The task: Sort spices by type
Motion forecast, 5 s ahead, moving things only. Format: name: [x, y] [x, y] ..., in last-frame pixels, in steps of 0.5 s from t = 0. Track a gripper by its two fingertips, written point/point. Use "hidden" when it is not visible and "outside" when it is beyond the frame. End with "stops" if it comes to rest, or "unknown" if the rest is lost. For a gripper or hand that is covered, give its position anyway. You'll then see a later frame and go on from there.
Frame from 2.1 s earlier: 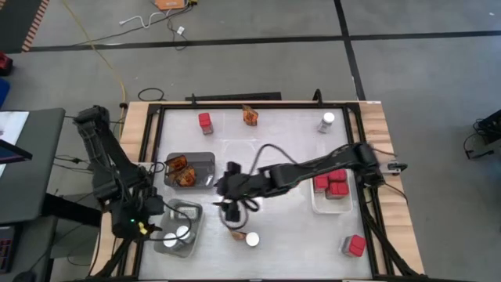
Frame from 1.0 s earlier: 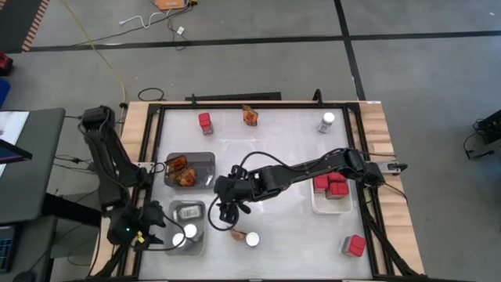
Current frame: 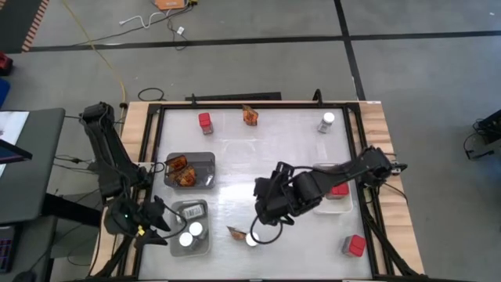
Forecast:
robot's left gripper: [170, 233]/[167, 245] [169, 206]/[168, 221] [173, 203]/[181, 216] [180, 213]/[189, 224] [181, 210]/[187, 223] [185, 211]/[191, 224] [183, 207]/[192, 218] [184, 209]/[196, 214] [184, 211]/[197, 217] [188, 215]/[196, 219] [183, 211]/[192, 215]
robot's right gripper: [262, 197]/[268, 179] [265, 200]/[273, 183] [274, 195]/[281, 178] [279, 194]/[284, 176] [279, 200]/[286, 182] [277, 201]/[285, 184] [278, 197]/[285, 179] [280, 190]/[280, 171] [281, 191]/[280, 172] [278, 193]/[278, 174] [276, 191]/[276, 173]

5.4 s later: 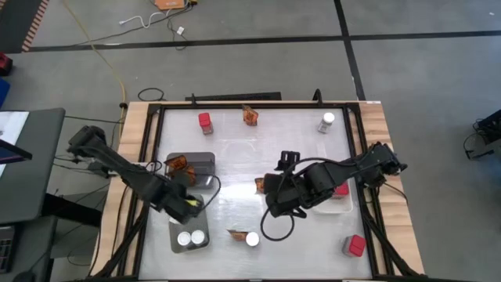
white-capped spice jar: [183, 213] [196, 194] [211, 176] [227, 159] [233, 154] [235, 150] [235, 150] [235, 146] [233, 145] [233, 146] [234, 158]
robot's left gripper: [181, 199]/[190, 203] [198, 181]/[205, 183] [217, 172]/[222, 172] [234, 155]/[238, 153] [241, 154]/[244, 151] [244, 150]/[246, 146] [244, 152]/[245, 148] [241, 142]/[243, 139] [235, 133]/[237, 130] [235, 138]/[238, 135] [239, 140]/[244, 138]
robot's right gripper: [274, 187]/[276, 168] [300, 179]/[308, 163] [268, 183]/[273, 165] [229, 175]/[229, 162] [225, 164]/[229, 150] [230, 160]/[231, 149] [232, 155]/[233, 146] [232, 158]/[234, 149] [232, 158]/[236, 148] [232, 159]/[236, 149] [232, 164]/[236, 153]

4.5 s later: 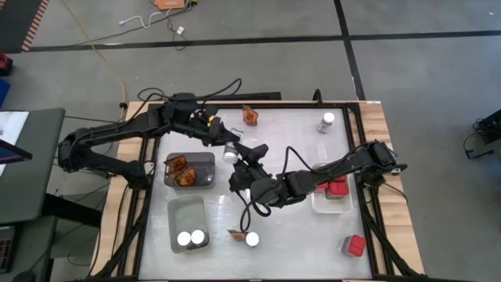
white-capped spice jar: [233, 146] [234, 158] [238, 160] [242, 163] [245, 166] [247, 170] [247, 173] [246, 176] [246, 177] [245, 172] [222, 152]
robot's left gripper: [235, 138]/[238, 135] [239, 140]/[244, 138] [215, 113]/[216, 120] [192, 137]/[196, 149] [209, 160]/[215, 175] [234, 169]/[237, 188] [241, 169]/[243, 188] [249, 167]/[250, 185] [257, 173]/[258, 188] [257, 174]/[258, 186] [237, 150]/[239, 161]
robot's right gripper: [232, 159]/[236, 149] [232, 164]/[236, 153] [235, 166]/[242, 155] [219, 177]/[223, 167] [256, 177]/[258, 165] [248, 180]/[247, 168] [245, 185]/[244, 171] [247, 187]/[245, 173] [247, 187]/[246, 174] [248, 189]/[247, 172] [278, 186]/[279, 170]

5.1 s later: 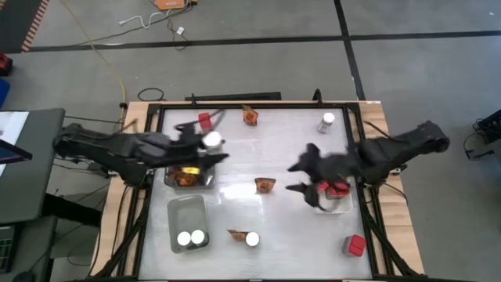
white-capped spice jar: [212, 144] [222, 161] [226, 169] [226, 170] [230, 168] [235, 166] [236, 168] [238, 170] [248, 168] [250, 172] [250, 174]
robot's left gripper: [226, 144]/[229, 154] [230, 161]/[232, 173] [242, 167]/[241, 181] [242, 167]/[242, 180] [243, 166]/[242, 180] [252, 163]/[252, 176] [252, 165]/[252, 178] [252, 165]/[252, 180] [249, 164]/[249, 183] [229, 145]/[230, 166] [250, 151]/[249, 173]
robot's right gripper: [285, 188]/[287, 170] [282, 185]/[287, 173] [247, 185]/[248, 167] [233, 190]/[234, 170] [231, 187]/[232, 167] [231, 184]/[232, 168] [231, 183]/[232, 169] [233, 185]/[234, 172] [246, 181]/[247, 168] [248, 185]/[250, 172] [250, 186]/[251, 173]

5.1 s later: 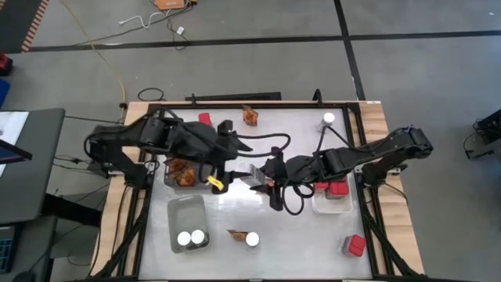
white-capped spice jar: [250, 174] [250, 174] [250, 174] [250, 174] [250, 174] [251, 175] [251, 177] [251, 176] [246, 172] [241, 166] hidden
robot's left gripper: [252, 151]/[251, 173] [252, 148]/[255, 168] [253, 142]/[256, 165] [249, 145]/[252, 171] [246, 150]/[251, 173] [251, 158]/[253, 183] [256, 165]/[256, 184] [254, 168]/[255, 180] [252, 169]/[254, 181] [222, 154]/[229, 162] [179, 178]/[188, 182]
robot's right gripper: [250, 186]/[251, 174] [251, 187]/[252, 174] [251, 187]/[252, 174] [252, 187]/[253, 174] [252, 187]/[253, 174] [252, 189]/[253, 176] [252, 189]/[253, 176] [252, 189]/[253, 174] [252, 191]/[253, 176] [259, 194]/[261, 173] [265, 196]/[269, 177]

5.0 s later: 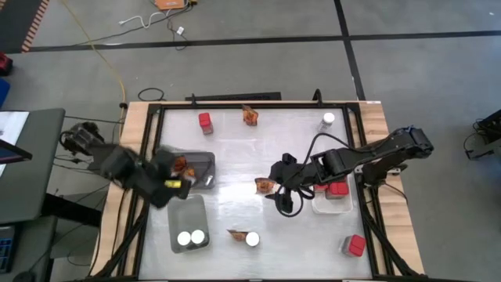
robot's left gripper: [179, 178]/[188, 182] [177, 206]/[187, 206] [176, 209]/[186, 207] [179, 213]/[190, 211] [180, 213]/[190, 211] [181, 210]/[191, 208] [180, 209]/[191, 206] [178, 208]/[191, 205] [169, 197]/[182, 196] [167, 190]/[179, 195] [174, 185]/[185, 194]
robot's right gripper: [265, 196]/[269, 177] [266, 196]/[269, 177] [264, 191]/[268, 172] [264, 189]/[268, 170] [263, 187]/[268, 168] [263, 187]/[268, 169] [264, 187]/[268, 169] [264, 187]/[268, 169] [264, 187]/[268, 169] [263, 179]/[270, 167] [267, 168]/[276, 160]

